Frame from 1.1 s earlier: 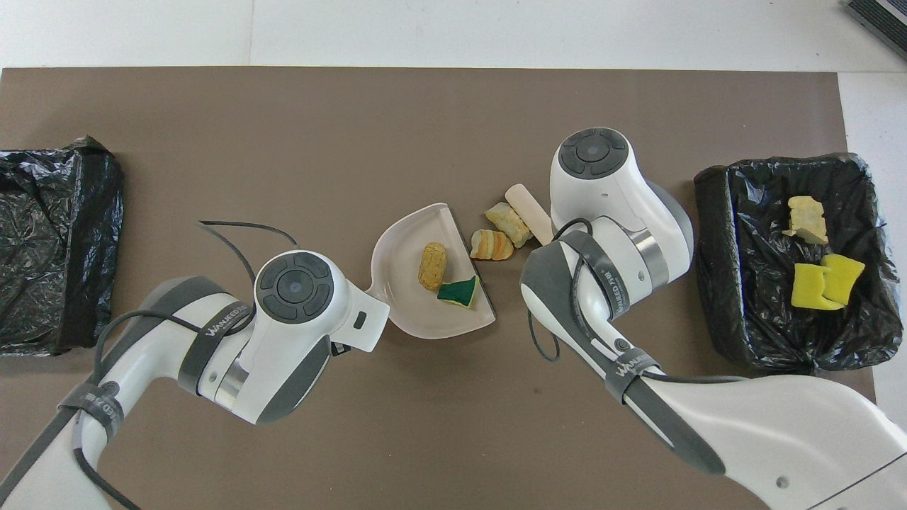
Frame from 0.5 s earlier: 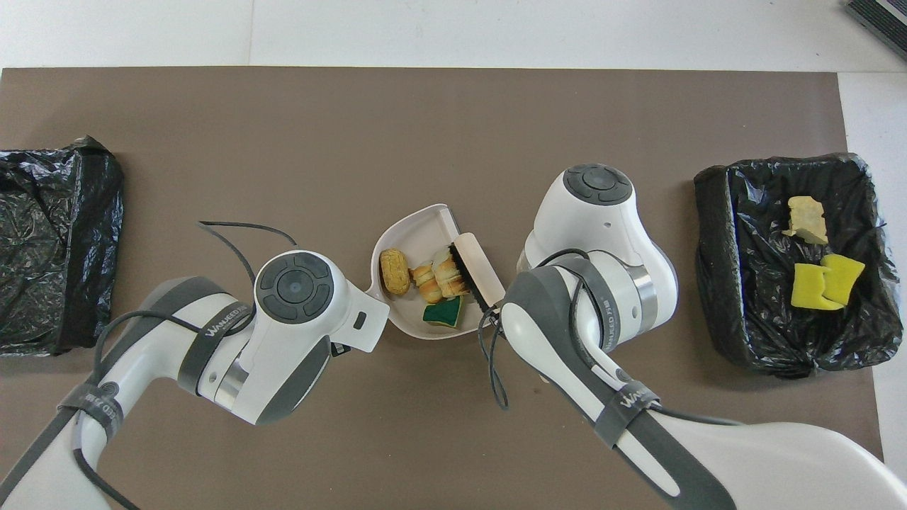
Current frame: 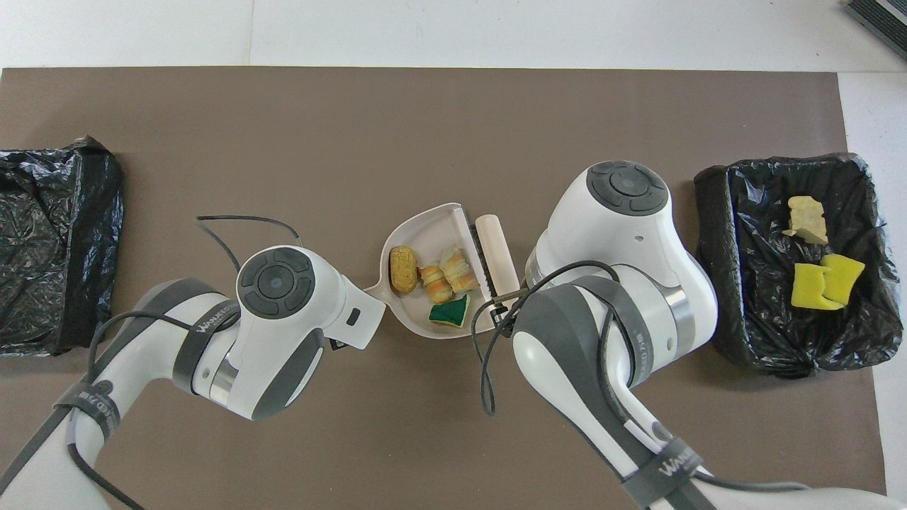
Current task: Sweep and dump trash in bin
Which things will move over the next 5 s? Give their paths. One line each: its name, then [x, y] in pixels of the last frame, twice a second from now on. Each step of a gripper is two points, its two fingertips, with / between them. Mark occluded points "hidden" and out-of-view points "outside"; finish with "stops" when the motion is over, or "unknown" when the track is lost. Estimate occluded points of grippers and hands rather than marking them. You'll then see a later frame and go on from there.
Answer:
beige dustpan: [421, 275] [381, 251] [311, 221] [180, 226] [48, 257] [1, 252] [0, 229] hidden hidden [30, 212] [124, 184]
beige hand brush: [507, 300] [529, 310] [510, 340] [461, 381] [451, 408] stops
golden brown nugget: [402, 269] [362, 244] [291, 212] [164, 212] [47, 239] hidden [0, 224] [13, 217] [1, 222] stops
small croissant piece: [435, 283] [394, 261] [324, 231] [196, 233] [79, 264] hidden [11, 258] [16, 258] [16, 258] hidden [16, 258]
ridged bread piece: [456, 269] [417, 247] [349, 218] [218, 224] [83, 257] [2, 248] [49, 254] [54, 255] [54, 255] hidden [54, 255]
green and yellow sponge: [451, 312] [408, 290] [337, 264] [204, 272] [79, 307] hidden [0, 290] [0, 305] [15, 314] stops
robot's left gripper: [342, 315]/[336, 298] [308, 294]/[304, 277] [211, 250]/[208, 231] [63, 247]/[63, 226] outside outside outside outside outside outside [23, 251]/[10, 232]
robot's right gripper: [529, 330]/[515, 334] [570, 335]/[553, 336] [528, 377]/[511, 378] [457, 417]/[441, 417] [453, 435]/[438, 435] [459, 433]/[435, 434] [478, 383]/[422, 385] [537, 297]/[479, 300] [636, 233]/[573, 234] [738, 235]/[663, 231] [859, 224]/[771, 226]

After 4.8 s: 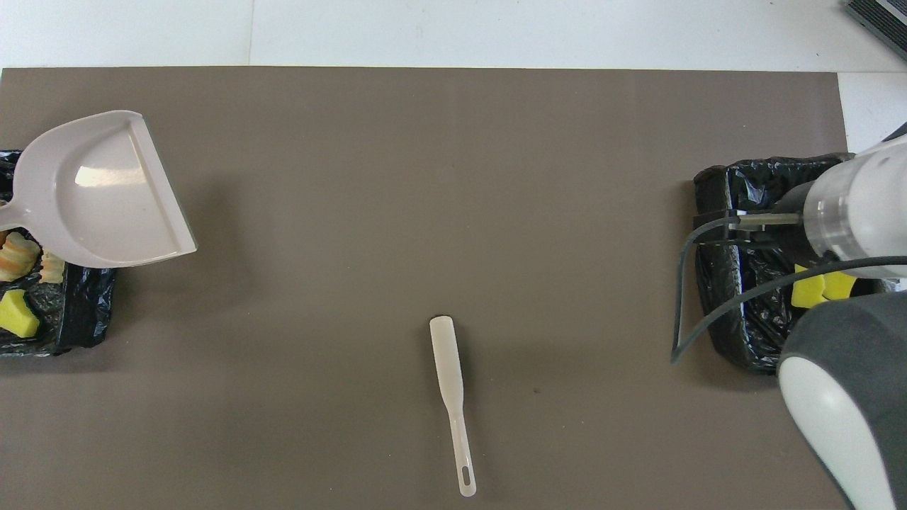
beige dustpan: [85, 194] [181, 169] [295, 165] [384, 174] [437, 181] stops
robot's left gripper: outside [106, 247]/[89, 234] [267, 241]/[249, 236] [389, 243]/[370, 242] [453, 256]/[435, 258] [440, 215]/[388, 225] [349, 193]/[292, 198] [217, 193]/[152, 189] [146, 244]/[74, 233] [115, 254]/[37, 242] [113, 250]/[34, 238]
robot's right gripper: [795, 236]/[711, 233] outside/[829, 230] [894, 256]/[811, 254] stops

